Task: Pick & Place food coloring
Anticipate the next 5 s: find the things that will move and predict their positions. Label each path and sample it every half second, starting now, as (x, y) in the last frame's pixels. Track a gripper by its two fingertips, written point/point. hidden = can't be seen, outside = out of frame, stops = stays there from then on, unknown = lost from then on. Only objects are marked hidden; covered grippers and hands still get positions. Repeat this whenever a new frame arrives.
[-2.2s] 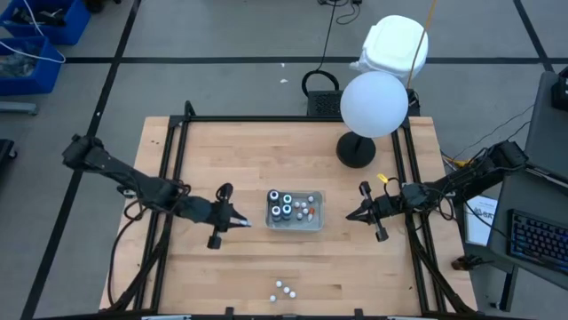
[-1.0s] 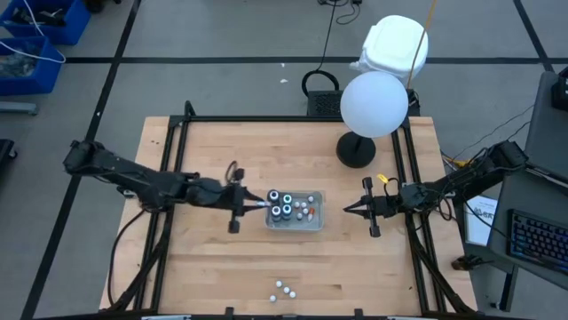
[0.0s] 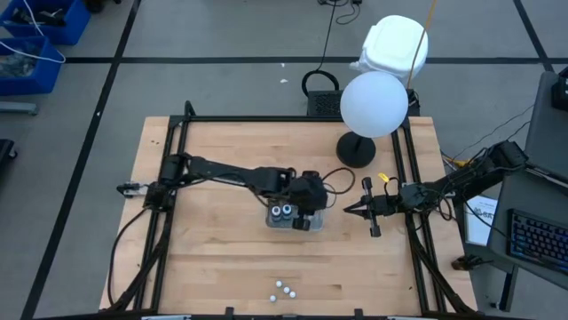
robot's left gripper: (321, 203)/(320, 207) (319, 197)/(318, 201) (318, 201)/(317, 204) (315, 202)/(315, 206) (316, 199)/(314, 207) (304, 196)/(302, 208) (264, 213)/(264, 213) (261, 210)/(261, 211) (265, 217)/(265, 217) stops
robot's right gripper: (344, 211)/(344, 211) (344, 211)/(344, 211) (344, 211)/(344, 211) (344, 211)/(344, 211) (344, 211)/(344, 211) (344, 211)/(344, 211) (344, 211)/(344, 211) (342, 195)/(342, 195) (334, 206)/(334, 206) (317, 213)/(317, 213) (316, 215)/(316, 215)

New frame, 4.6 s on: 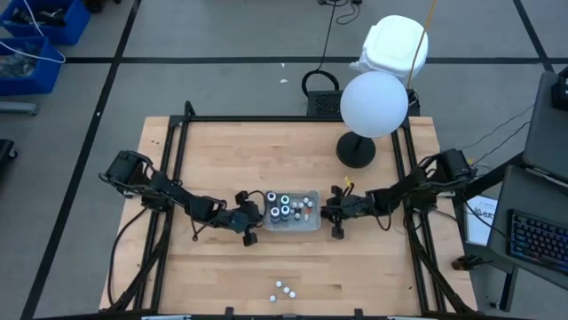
robot's left gripper: (266, 217)/(266, 218) (262, 216)/(262, 216) (253, 217)/(253, 217) (237, 210)/(237, 210) stops
robot's right gripper: (316, 215)/(316, 215) (318, 215)/(318, 215) (324, 225)/(324, 225) (319, 234)/(319, 234) (304, 267)/(303, 265) (301, 297)/(296, 288) (298, 303)/(292, 294) (295, 301)/(291, 291) (293, 301)/(290, 291) (291, 301)/(289, 291) (291, 300)/(290, 296)

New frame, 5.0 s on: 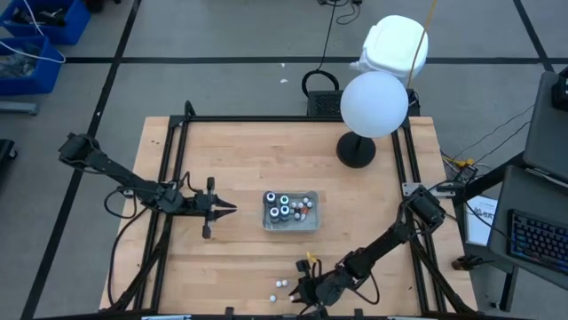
white-capped food coloring bottle: (292, 297) (298, 276) (303, 231) (305, 196) (301, 197) (300, 200) (302, 210) stops
robot's right gripper: (291, 300)/(290, 296) (296, 278)/(295, 274) (312, 206)/(312, 203) (302, 195)/(302, 192) (298, 198)/(297, 195) (297, 200)/(297, 197) (302, 212)/(302, 208) (304, 209)/(303, 206) (304, 210)/(304, 207) (302, 211)/(302, 208) (299, 210)/(299, 206)

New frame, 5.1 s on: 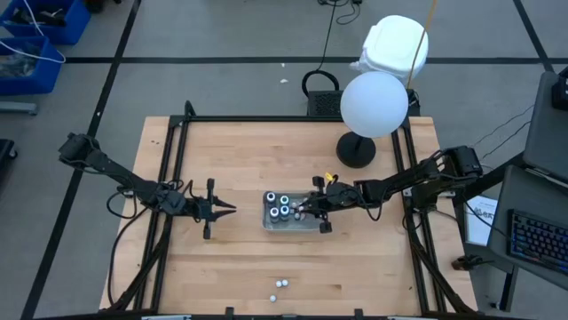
robot's left gripper: (238, 209)/(237, 211) (238, 209)/(237, 211) (238, 209)/(237, 211) (238, 209)/(237, 211) (238, 209)/(237, 211) (238, 209)/(237, 212) (238, 209)/(237, 211) (238, 208)/(238, 211) (238, 208)/(238, 211) (252, 231)/(252, 231) (275, 287)/(274, 289)
robot's right gripper: (300, 209)/(299, 205) (297, 199)/(297, 196) (295, 202)/(295, 199) (296, 199)/(296, 196) (295, 200)/(296, 195) (295, 200)/(295, 194) (322, 188)/(322, 187) (346, 185)/(346, 185) (348, 189)/(348, 189) stops

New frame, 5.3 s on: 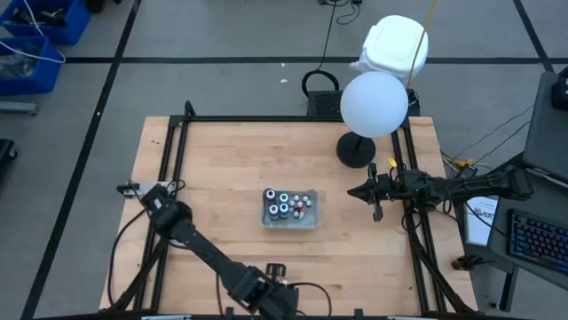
robot's left gripper: (284, 299)/(282, 306) (276, 294)/(273, 307) (276, 297)/(274, 310) (276, 294)/(272, 307) (275, 296)/(270, 308) (276, 295)/(271, 307) (276, 295)/(271, 306) (273, 294)/(268, 305) (274, 297)/(269, 309) (275, 295)/(271, 307) (275, 292)/(271, 304)

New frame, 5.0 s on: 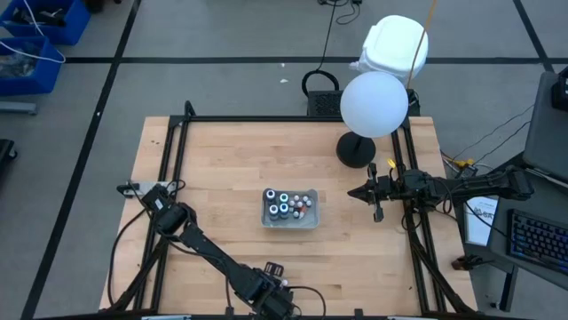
robot's left gripper: (275, 292)/(271, 304) (274, 297)/(273, 301) (274, 277)/(273, 280) (264, 227)/(262, 230) (257, 187)/(256, 191) (274, 180)/(272, 183) (297, 183)/(295, 187) (312, 203)/(310, 207) (311, 207)/(309, 210) stops

